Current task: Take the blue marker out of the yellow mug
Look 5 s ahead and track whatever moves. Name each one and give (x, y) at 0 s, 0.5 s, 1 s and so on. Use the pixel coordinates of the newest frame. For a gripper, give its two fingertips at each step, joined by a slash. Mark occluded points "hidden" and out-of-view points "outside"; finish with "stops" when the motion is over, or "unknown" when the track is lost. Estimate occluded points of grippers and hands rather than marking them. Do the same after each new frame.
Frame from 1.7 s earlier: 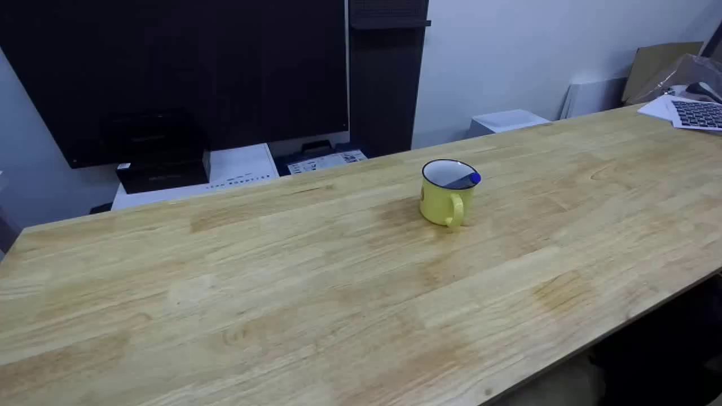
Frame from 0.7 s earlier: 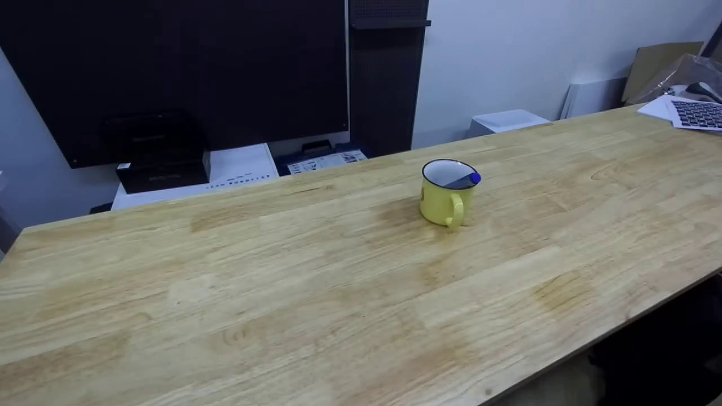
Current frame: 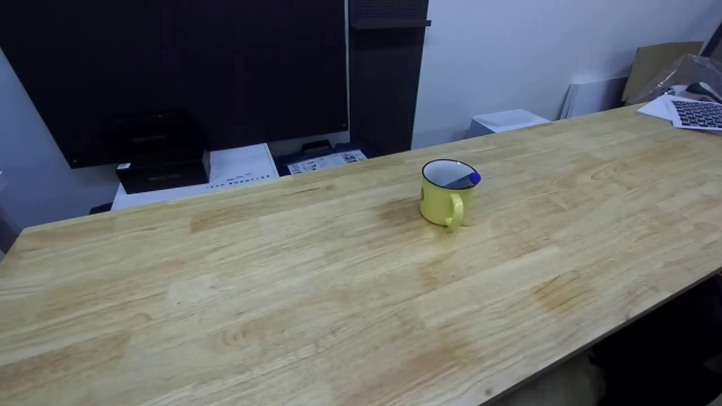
gripper: outside outside outside/(471, 16) (475, 66)/(443, 88) (475, 86)/(443, 108) (480, 112)/(448, 133) (496, 148)/(464, 169) (503, 167)/(472, 188) (499, 167)/(469, 188) (488, 167)/(460, 187) (474, 181)/(460, 190)

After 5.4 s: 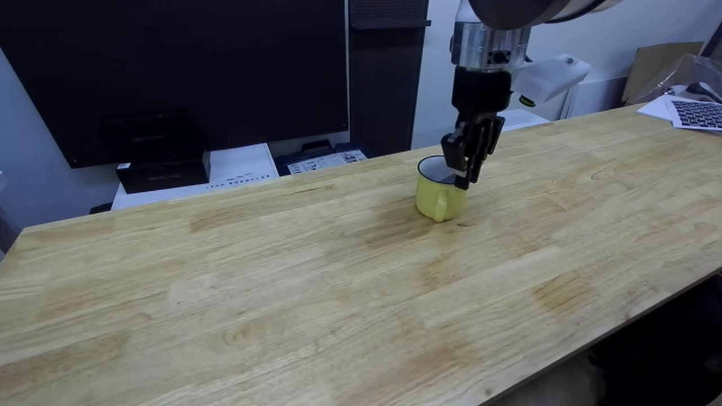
blue marker: (448, 185) (449, 177) (455, 143) (516, 72) (561, 65) (531, 116) (525, 137) (518, 158) (512, 175) (504, 187) (497, 199)
gripper: (469, 182)/(462, 187) (469, 177)/(462, 182) (482, 137)/(475, 142) (556, 52)/(546, 57) (616, 47)/(606, 53) (560, 121)/(553, 125) (564, 113)/(556, 119) (558, 145)/(551, 151) (536, 180)/(530, 185) (528, 186)/(517, 194) (544, 183)/(516, 198)

